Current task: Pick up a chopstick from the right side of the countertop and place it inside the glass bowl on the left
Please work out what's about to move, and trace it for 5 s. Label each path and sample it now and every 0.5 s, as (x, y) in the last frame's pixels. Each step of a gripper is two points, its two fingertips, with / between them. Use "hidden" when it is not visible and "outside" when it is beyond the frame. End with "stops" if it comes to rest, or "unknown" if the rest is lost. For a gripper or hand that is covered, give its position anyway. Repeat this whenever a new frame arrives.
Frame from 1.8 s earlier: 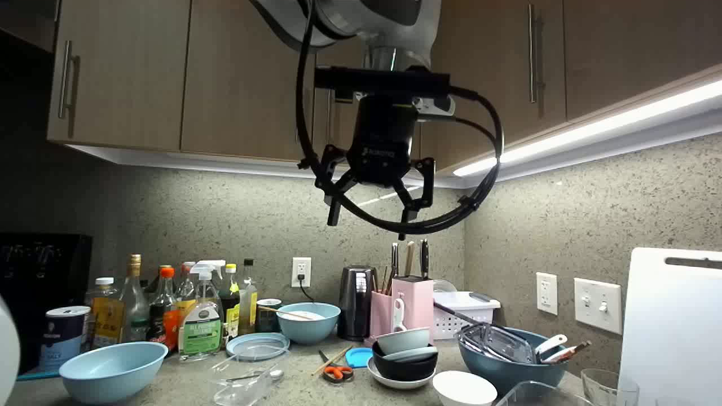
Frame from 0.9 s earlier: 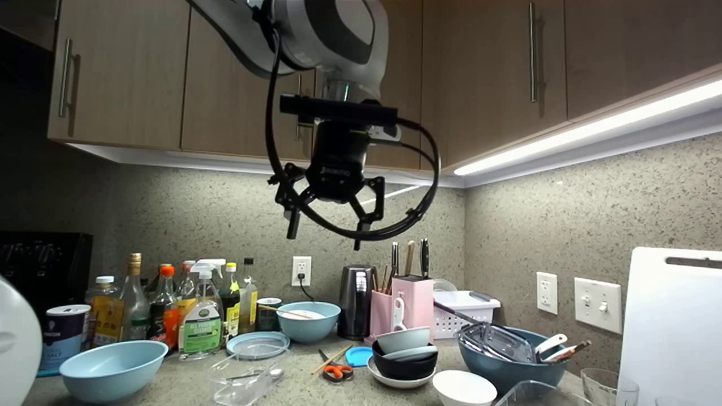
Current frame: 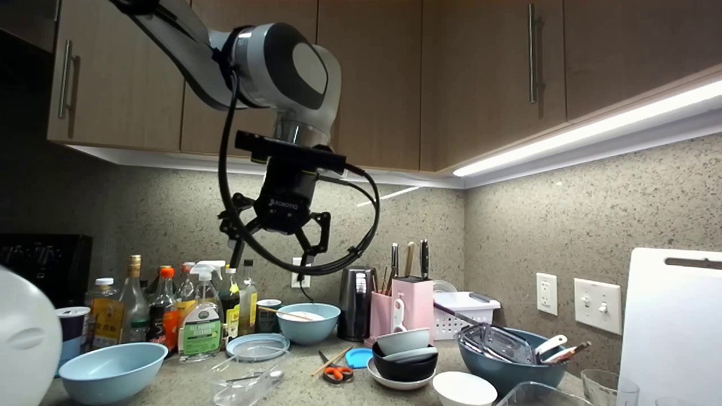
gripper: (297, 280)/(237, 269) (289, 280)/(240, 278) (287, 285)/(240, 284) (311, 290)/(271, 301) (330, 289)/(297, 307) (334, 300)/(299, 311) (346, 312)/(316, 321) (337, 322)/(306, 326) (336, 347)/(309, 347) (341, 348)/(314, 348) (347, 358)/(320, 358)

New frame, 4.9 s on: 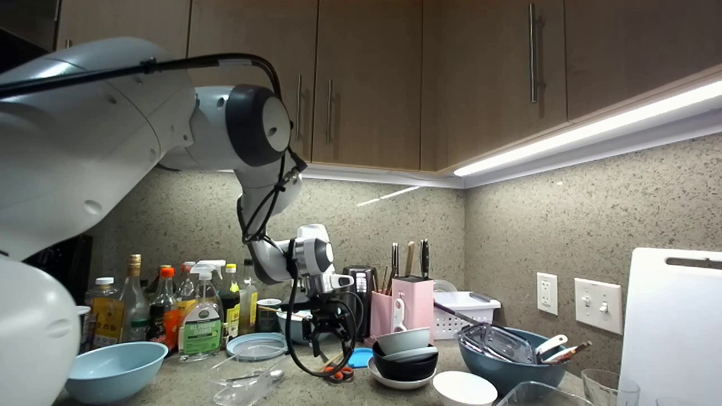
wooden chopstick: (332, 361) (332, 361) (332, 361) (334, 362) (333, 357) (329, 347) (324, 339) (317, 334) (298, 345) (266, 362) (269, 346)
gripper: (345, 355)/(319, 356) (346, 359)/(318, 361) (341, 364)/(319, 366) (336, 364)/(328, 365) (335, 362)/(333, 363) (329, 354)/(326, 354) (312, 342)/(309, 343) (310, 336)/(308, 336) (292, 346)/(289, 346) (257, 364)/(254, 364) (264, 348)/(261, 349)

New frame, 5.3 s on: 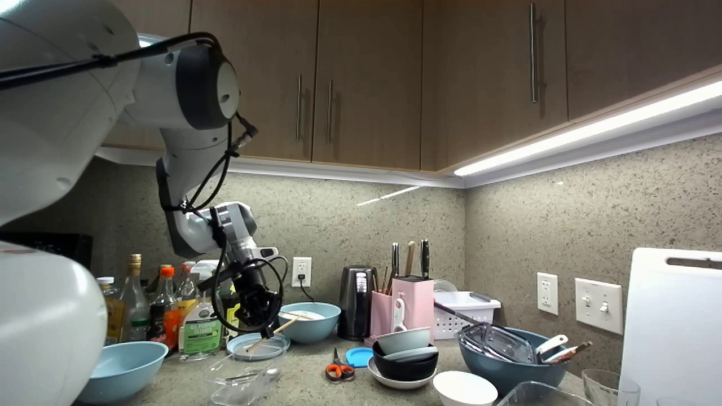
wooden chopstick: (272, 334) (283, 330) (263, 326) (228, 332) (223, 337) (189, 350) (184, 344) (179, 338) (226, 347) (233, 356) (233, 367)
gripper: (271, 338)/(268, 339) (283, 334)/(281, 335) (263, 329)/(261, 330) (226, 333)/(224, 334) (218, 337)/(216, 338) (182, 352)/(179, 353) (168, 344)/(165, 346) (167, 340)/(165, 342) (226, 348)/(223, 349) (236, 354)/(233, 355) (233, 368)/(230, 369)

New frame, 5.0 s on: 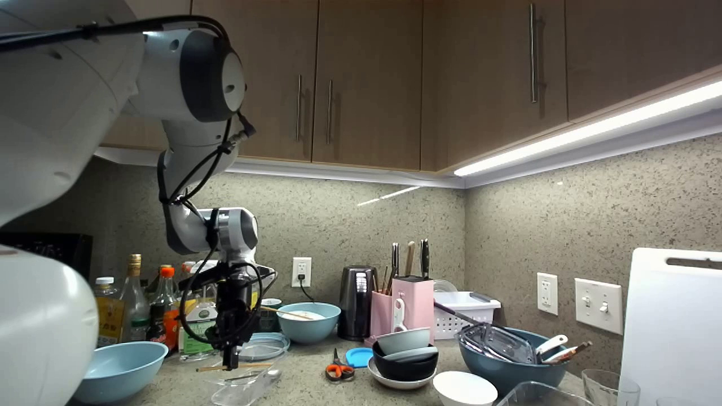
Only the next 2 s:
clear glass bowl: (243, 379) (248, 379) (257, 373) stops
gripper: (233, 368)/(230, 369) (237, 374)/(234, 375) (253, 366)/(246, 368) (262, 356)/(240, 363) (258, 343)/(228, 354)

